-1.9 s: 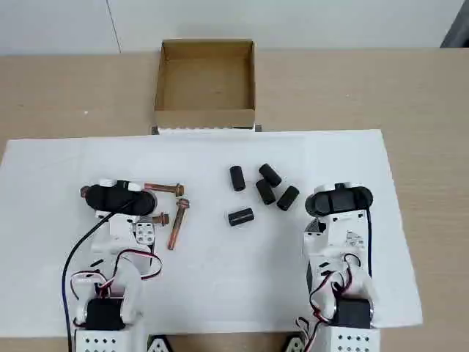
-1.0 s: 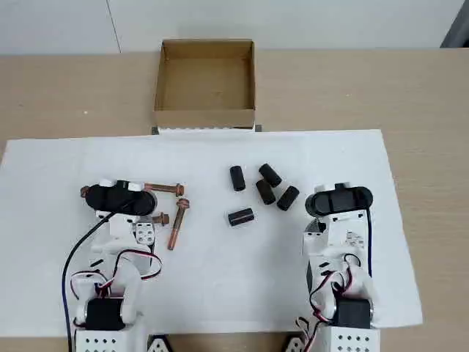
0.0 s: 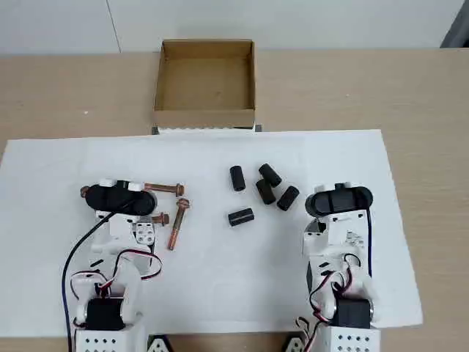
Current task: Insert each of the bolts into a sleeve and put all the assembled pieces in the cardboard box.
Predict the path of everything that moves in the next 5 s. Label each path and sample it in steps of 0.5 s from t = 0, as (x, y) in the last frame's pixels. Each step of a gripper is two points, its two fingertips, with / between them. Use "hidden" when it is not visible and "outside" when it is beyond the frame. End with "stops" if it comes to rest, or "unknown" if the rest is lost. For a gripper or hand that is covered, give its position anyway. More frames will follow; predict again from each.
left gripper: (144, 192)/(149, 192) (144, 192)/(149, 192) (152, 193)/(157, 194) (134, 194)/(140, 194) (125, 191)/(131, 192) (116, 189)/(122, 189) (113, 188)/(119, 188) (113, 198)/(122, 199) (116, 191)/(130, 193) stops
right gripper: (315, 204)/(321, 203) (315, 204)/(321, 203) (315, 204)/(321, 203) (315, 204)/(321, 203) (312, 204)/(318, 203) (309, 204)/(315, 203) (315, 192)/(322, 191) (307, 174)/(314, 172) (279, 171)/(296, 165) (259, 173)/(284, 163) (255, 174)/(282, 163)

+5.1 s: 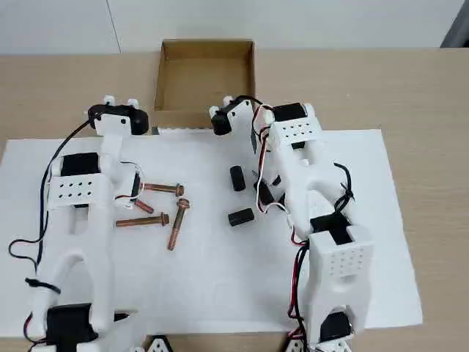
black cylindrical sleeve: (270, 175) (272, 174) (273, 174) (275, 173) (283, 170) (303, 171) (323, 197) (337, 220) (337, 215) stops
left gripper: (116, 191)/(133, 193) (116, 192)/(133, 195) (116, 193)/(133, 195) (116, 193)/(133, 195) (116, 193)/(133, 195) (113, 185)/(130, 187) (117, 171)/(133, 176) (131, 168)/(143, 181) (143, 174)/(147, 191) (159, 179)/(158, 196) (157, 177)/(158, 194)
right gripper: (254, 175)/(281, 164) (260, 176)/(280, 167) (265, 177)/(279, 169) (267, 176)/(281, 168) (276, 173)/(290, 165) (295, 174)/(309, 166) (315, 199)/(330, 192) (329, 221)/(344, 215) (329, 217)/(344, 211) stops

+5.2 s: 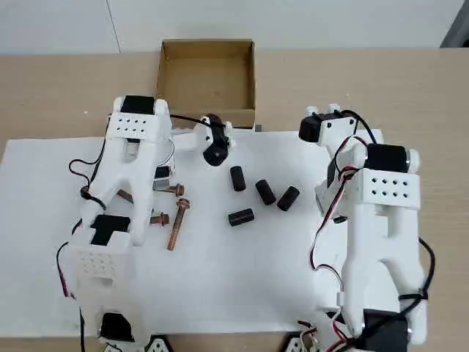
black cylindrical sleeve: (337, 215) (337, 215) hidden hidden hidden (320, 206) (302, 215) (270, 213) (254, 215) (237, 216) (230, 216)
copper-coloured flange bolt: (160, 188) (158, 191) hidden hidden hidden (180, 167) (191, 175) (184, 187) (191, 186) (198, 186) (206, 189)
left gripper: (157, 176)/(158, 194) (159, 187)/(158, 196) (155, 180)/(157, 188) (151, 173)/(155, 180) (160, 165)/(167, 170) (176, 161)/(186, 163) (186, 172)/(196, 173) (178, 184)/(192, 181) (182, 183)/(196, 178) (187, 182)/(201, 175) (193, 183)/(208, 176)
right gripper: (329, 216)/(344, 210) (329, 216)/(344, 210) (328, 217)/(344, 212) (327, 218)/(343, 214) (321, 213)/(338, 210) (310, 207)/(328, 205) (293, 213)/(310, 208) (261, 210)/(277, 203) (244, 213)/(260, 204) (227, 216)/(243, 206) (221, 216)/(236, 206)

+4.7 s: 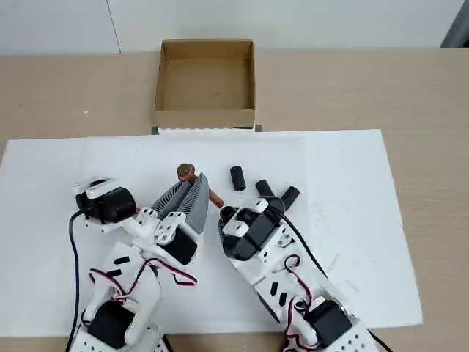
black cylindrical sleeve: (230, 216) (230, 216) (230, 213) (230, 213) (230, 213) (230, 213) (253, 206) (278, 207) (289, 182) (278, 121) (252, 75)
copper-coloured flange bolt: (201, 186) (209, 191) (213, 194) (219, 201) (225, 208) (232, 215) (251, 209) hidden hidden (278, 124) (253, 80)
left gripper: (188, 181)/(202, 174) (196, 185)/(211, 177) (201, 188)/(214, 182) (203, 188)/(220, 186) (204, 188)/(226, 191) (206, 188)/(232, 195) (179, 177)/(185, 179) (162, 187)/(168, 188) (152, 192)/(158, 194) stops
right gripper: (221, 217)/(236, 206) (221, 216)/(236, 205) (221, 216)/(234, 203) (221, 215)/(235, 203) (221, 215)/(235, 203) (221, 215)/(235, 202) (244, 207)/(258, 196) (268, 207)/(284, 199) (278, 182)/(296, 176) (268, 124)/(285, 119) (244, 79)/(260, 75)

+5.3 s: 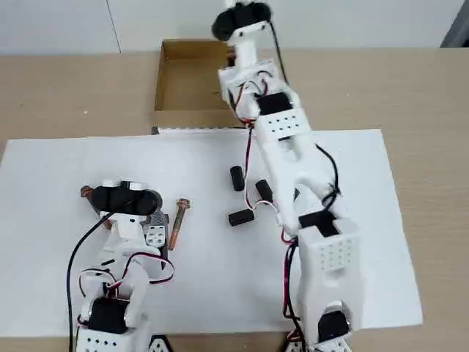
black cylindrical sleeve: (233, 64) hidden hidden hidden hidden (244, 84) stops
copper-coloured flange bolt: (234, 70) hidden hidden hidden hidden (244, 91) stops
black cylindrical sleeve: (237, 178) (237, 178) (237, 178) (237, 178) (237, 178) (237, 178) (237, 178) (238, 178) (248, 176) (269, 172) (290, 169)
left gripper: (152, 192)/(158, 194) (152, 192)/(158, 194) (152, 192)/(158, 194) (152, 192)/(158, 194) (152, 192)/(158, 194) (152, 192)/(158, 194) (152, 192)/(158, 194) (152, 192)/(158, 194) (145, 193)/(153, 194) (128, 196)/(138, 194) (110, 198)/(124, 194)
right gripper: (226, 69)/(241, 65) (226, 74)/(246, 69) (226, 80)/(251, 73) (230, 100)/(254, 94) (235, 144)/(259, 139) (227, 168)/(250, 164) (226, 176)/(247, 172) (229, 180)/(247, 176) (241, 177)/(255, 175) (261, 172)/(277, 172) (282, 168)/(298, 169)

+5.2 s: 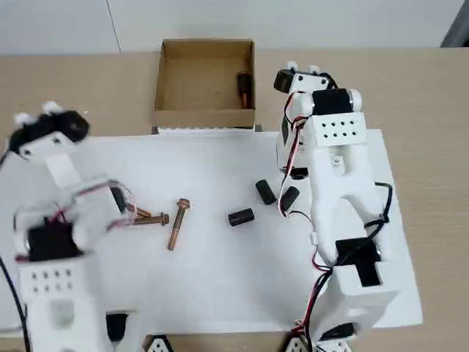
black cylindrical sleeve: (298, 167) (299, 168) (298, 165) (293, 163) (288, 160) (287, 159) (287, 159) (287, 159) hidden hidden (317, 206)
copper-coloured flange bolt: (177, 224) (177, 224) (177, 224) (177, 224) (177, 224) (177, 224) (177, 224) (178, 218) (185, 192) (183, 181) (174, 188)
left gripper: (103, 199)/(119, 194) (122, 198)/(142, 198) (156, 210)/(176, 213) (168, 210)/(187, 214) (169, 210)/(188, 214) (169, 213)/(187, 217) (171, 217)/(185, 221) (175, 213)/(184, 216) (181, 187)/(191, 190) (180, 175)/(191, 177) (171, 181)/(185, 182)
right gripper: (290, 166)/(306, 168) (291, 166)/(307, 168) (290, 164)/(306, 166) (285, 161)/(301, 163) (280, 159)/(296, 160) (279, 158)/(295, 160) (279, 158)/(295, 160) (281, 159)/(298, 161) (292, 164)/(309, 165) (301, 184)/(320, 184) (306, 210)/(326, 209)

